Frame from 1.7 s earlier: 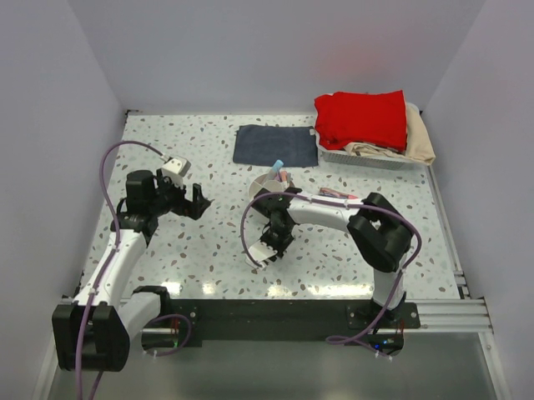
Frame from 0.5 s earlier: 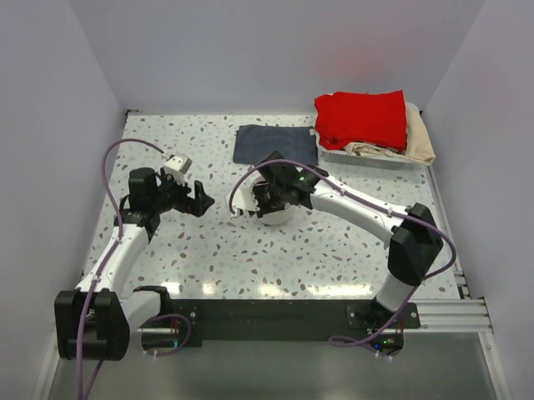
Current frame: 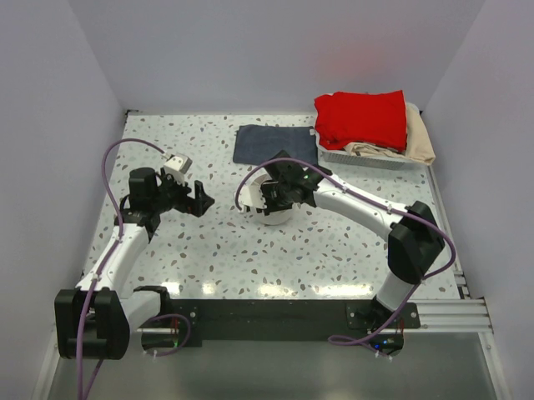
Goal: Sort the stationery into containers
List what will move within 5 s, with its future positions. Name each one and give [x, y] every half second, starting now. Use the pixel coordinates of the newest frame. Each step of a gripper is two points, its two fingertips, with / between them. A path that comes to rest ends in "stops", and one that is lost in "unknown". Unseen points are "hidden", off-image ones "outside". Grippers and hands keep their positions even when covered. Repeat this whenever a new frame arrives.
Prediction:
small blue and grey cylinder: hidden hidden hidden [396, 223] [396, 223] [397, 224] [397, 224] [397, 225] [396, 219] [349, 183] [283, 181]
robot's left gripper: [192, 190]/[213, 200] [192, 188]/[214, 199] [193, 187]/[214, 198] [195, 187]/[216, 198] [196, 184]/[217, 195] [198, 186]/[218, 196] [198, 186]/[218, 196] [199, 184]/[219, 194] [199, 184]/[219, 194] stops
robot's right gripper: [271, 205]/[270, 202] [274, 209]/[271, 199] [303, 206]/[305, 194] [381, 212]/[393, 205] [390, 221]/[404, 215] [390, 218]/[403, 212] [390, 220]/[403, 216] [393, 223]/[402, 220] [395, 225]/[402, 222] [350, 177]/[355, 171] [277, 175]/[280, 167]

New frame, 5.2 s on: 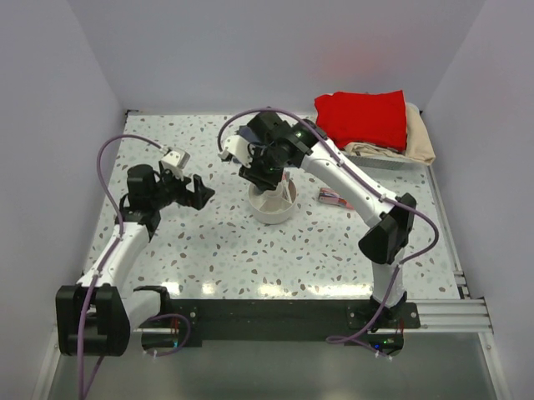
pink-capped clear tube of pens: [339, 198] hidden hidden [339, 198] [339, 198] [339, 198] [337, 197] [334, 197] [335, 199] [339, 198] [364, 209]
small blue and grey cylinder: [259, 188] [256, 194] [255, 197] stops
robot's right gripper: [261, 187]/[263, 179] [256, 195]/[258, 187] [256, 197]/[258, 185] [269, 188]/[274, 174] [341, 213]/[349, 201] [347, 205]/[355, 195] [347, 201]/[352, 192] [343, 205]/[348, 195] [348, 215]/[352, 206] [352, 206]/[356, 198] [347, 179]/[350, 175]

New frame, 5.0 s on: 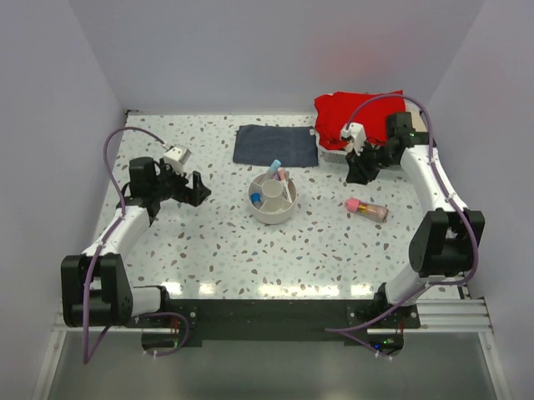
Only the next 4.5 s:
pink-capped clear tube of pens: [366, 210] [363, 219] [362, 226] [364, 233] [352, 182] [285, 157] [263, 166] [263, 169] [268, 179] [272, 189]
robot's right gripper: [347, 180]/[350, 175] [353, 202]/[358, 193] [352, 230]/[356, 219] [354, 238]/[357, 228] [336, 180]/[343, 169] [275, 154]/[285, 145] [251, 164]/[260, 154] [252, 167]/[260, 157] [259, 179]/[268, 170] [262, 168]/[284, 148]

